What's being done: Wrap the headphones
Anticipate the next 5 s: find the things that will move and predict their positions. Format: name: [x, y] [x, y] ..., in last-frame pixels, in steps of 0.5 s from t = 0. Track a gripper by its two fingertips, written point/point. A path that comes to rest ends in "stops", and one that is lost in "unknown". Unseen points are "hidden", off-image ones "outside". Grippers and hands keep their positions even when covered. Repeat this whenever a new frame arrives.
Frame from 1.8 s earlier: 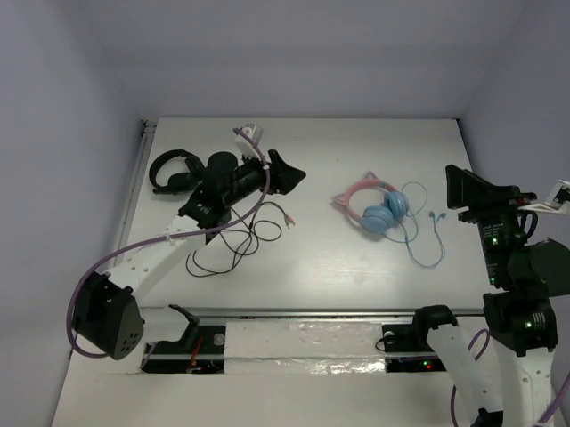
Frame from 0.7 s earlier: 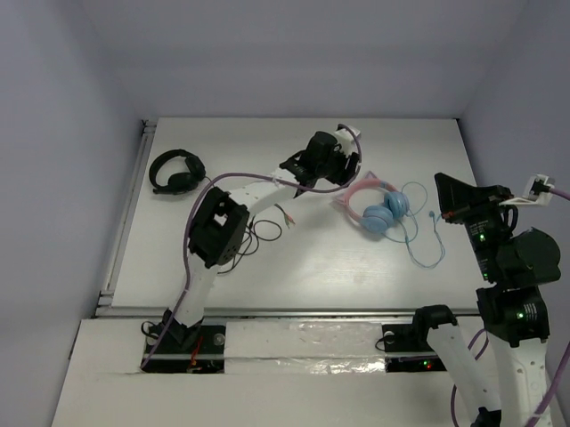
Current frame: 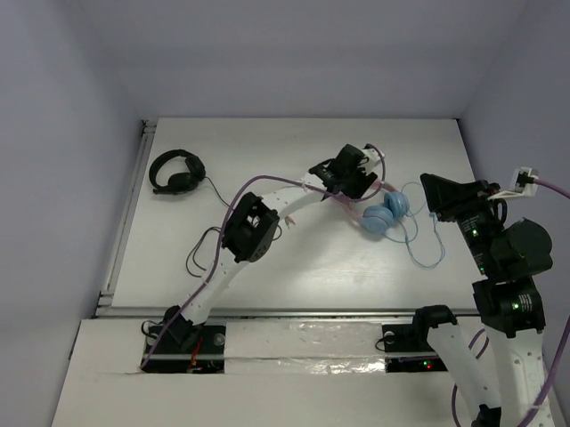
pink and blue cat-ear headphones: [378, 207] [378, 207] [364, 201] [340, 136] [326, 95] [323, 89] [320, 82] [318, 94] [303, 120] [298, 139] [319, 174]
robot's left gripper: [350, 184]/[361, 195] [352, 187]/[360, 194] [351, 190]/[354, 192] [301, 110]/[305, 111] [293, 80]/[297, 81] [289, 78]/[293, 78] [285, 68]/[289, 68] [285, 75]/[289, 74] [273, 144]/[276, 142] [268, 143]/[272, 141] [283, 168]/[287, 168]
robot's right gripper: [423, 172]/[429, 173] [422, 173]/[427, 174] [416, 177]/[416, 177] [396, 170]/[404, 170] [371, 172]/[387, 176] [362, 179]/[376, 182] [350, 182]/[358, 183] [345, 196]/[345, 196] [339, 203]/[339, 203] [333, 216]/[333, 216] [334, 216]/[334, 216]

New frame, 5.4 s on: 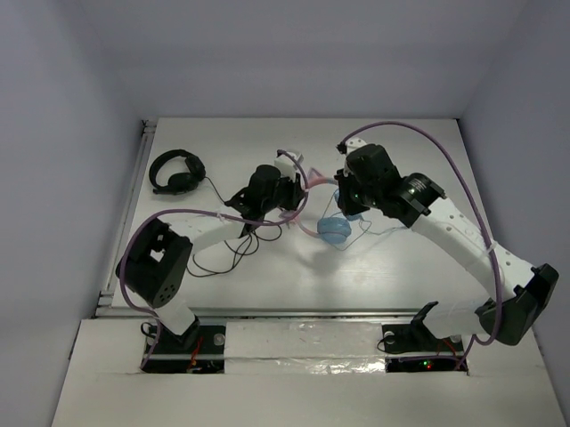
pink and blue cat-ear headphones: [327, 209] [331, 213] [331, 205] [328, 197] [326, 192] [318, 170] [326, 166] [323, 215] [321, 233] [316, 243] [309, 249]
robot's left gripper: [301, 191]/[304, 193] [309, 196]/[312, 198] [319, 193]/[322, 194] [308, 187]/[311, 188] [306, 181]/[309, 182] [287, 160]/[290, 160] [297, 158]/[300, 158] [304, 203]/[307, 204] [303, 212]/[306, 213] [297, 215]/[300, 217] [295, 219]/[297, 221]
robot's right gripper: [339, 203]/[339, 203] [344, 193]/[344, 193] [330, 210]/[330, 210] [327, 213]/[327, 213] [311, 238]/[311, 238] [316, 243]/[316, 243] [301, 257]/[301, 257] [304, 234]/[304, 234] [332, 224]/[332, 224] [349, 228]/[349, 228] [355, 223]/[355, 223]

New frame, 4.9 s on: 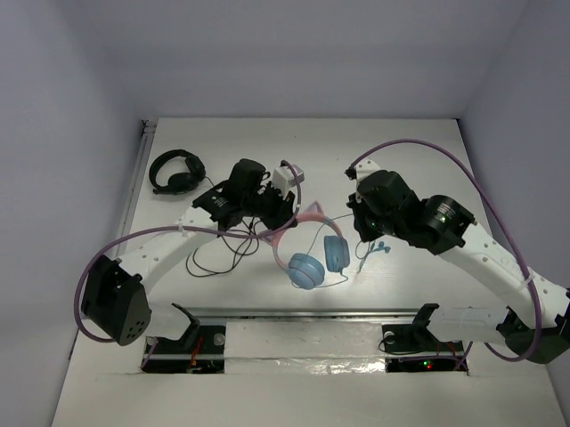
pink and blue cat-ear headphones: [311, 251] [306, 235] [308, 211] [310, 188] [308, 169] [308, 162] [308, 162] [308, 161] [307, 161] [306, 162] [306, 156]
robot's left gripper: [295, 220]/[297, 223] [299, 206]/[301, 209] [295, 183]/[298, 185] [288, 168]/[290, 169] [278, 142]/[282, 143] [277, 144]/[281, 144] [278, 143]/[281, 144] [279, 142]/[282, 142] [278, 140]/[282, 141] stops
robot's right gripper: [356, 224]/[356, 224] [344, 223]/[344, 223] [326, 220]/[334, 217] [320, 216]/[334, 210] [321, 222]/[341, 217] [325, 221]/[345, 221] [313, 219]/[331, 220] [312, 219]/[322, 219] [321, 219]/[327, 219] [322, 212]/[336, 212] [318, 218]/[319, 218]

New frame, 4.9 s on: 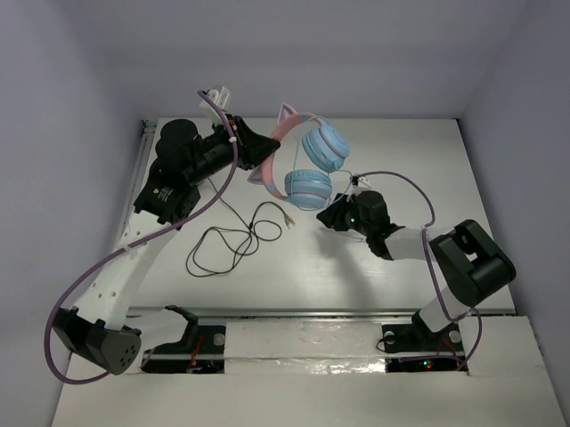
pink and blue cat-ear headphones: [306, 162] [306, 130] [290, 119] [282, 133] [301, 193] [313, 232] [312, 258] [312, 273] [318, 269] [324, 264] [324, 230]
robot's left gripper: [275, 140]/[279, 141] [273, 123]/[276, 123] [252, 126]/[256, 125] [247, 142]/[251, 140] [267, 192]/[271, 191] [285, 221]/[289, 221] [278, 240]/[282, 241] [277, 257]/[281, 258] [290, 256]/[293, 257] [300, 243]/[303, 245] [294, 206]/[297, 208]
robot's right gripper: [316, 216]/[321, 216] [316, 227]/[316, 227] [304, 246]/[304, 246] [292, 260]/[292, 260] [301, 245]/[301, 245] [312, 228]/[312, 228] [329, 219]/[329, 219] [338, 218]/[338, 218] [360, 191]/[360, 191] [355, 202]/[355, 202] [332, 204]/[332, 204]

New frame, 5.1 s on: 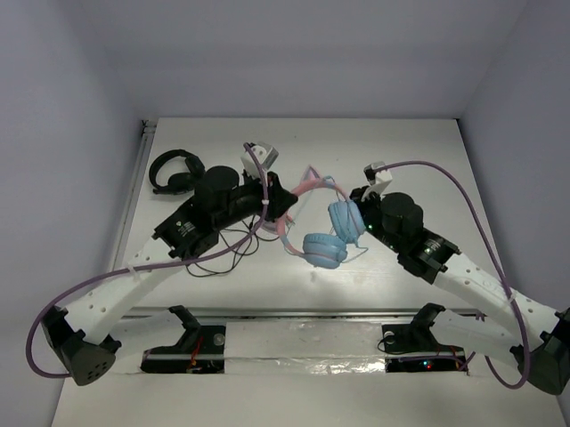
pink and blue cat-ear headphones: [323, 222] [315, 212] [314, 202] [323, 188] [332, 176] [335, 166] [338, 156] [330, 152] [315, 152] [306, 199] [309, 225]
robot's left gripper: [293, 194]/[297, 197] [285, 189]/[289, 191] [272, 167]/[277, 169] [290, 164]/[294, 166] [296, 145]/[300, 147] [295, 139]/[299, 140] [297, 132]/[302, 133] [286, 141]/[290, 141] [274, 143]/[278, 142] [275, 197]/[279, 197] [276, 215]/[280, 215]
robot's right gripper: [329, 207]/[329, 207] [337, 205]/[337, 205] [342, 205]/[342, 205] [327, 206]/[327, 206] [317, 213]/[324, 212] [319, 213]/[324, 212] [326, 217]/[326, 217] [313, 231]/[313, 231] [286, 246]/[286, 246] [290, 230]/[290, 230] [298, 216]/[298, 216]

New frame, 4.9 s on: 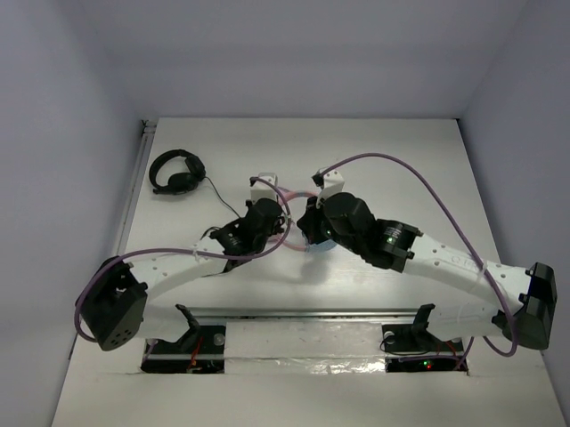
pink and blue cat-ear headphones: [308, 222] [313, 231] [317, 232] [322, 234] [328, 228] [330, 228] [330, 230] [332, 226] [335, 231] [336, 233] [331, 229]
robot's left gripper: [274, 212]/[278, 212] [281, 224]/[286, 224] [285, 225]/[289, 225] [289, 227]/[293, 227] [295, 219]/[299, 220] [293, 218]/[297, 219] [294, 215]/[298, 216] [296, 215]/[300, 216] [300, 219]/[304, 220] [303, 221]/[307, 221] [295, 213]/[299, 214]
robot's right gripper: [298, 221]/[298, 221] [306, 199]/[306, 199] [319, 187]/[319, 187] [321, 178]/[330, 184] [313, 165]/[328, 175] [313, 162]/[319, 175] [327, 157]/[330, 171] [340, 154]/[336, 168] [349, 154]/[344, 170] [343, 158]/[339, 180] [332, 171]/[332, 194]

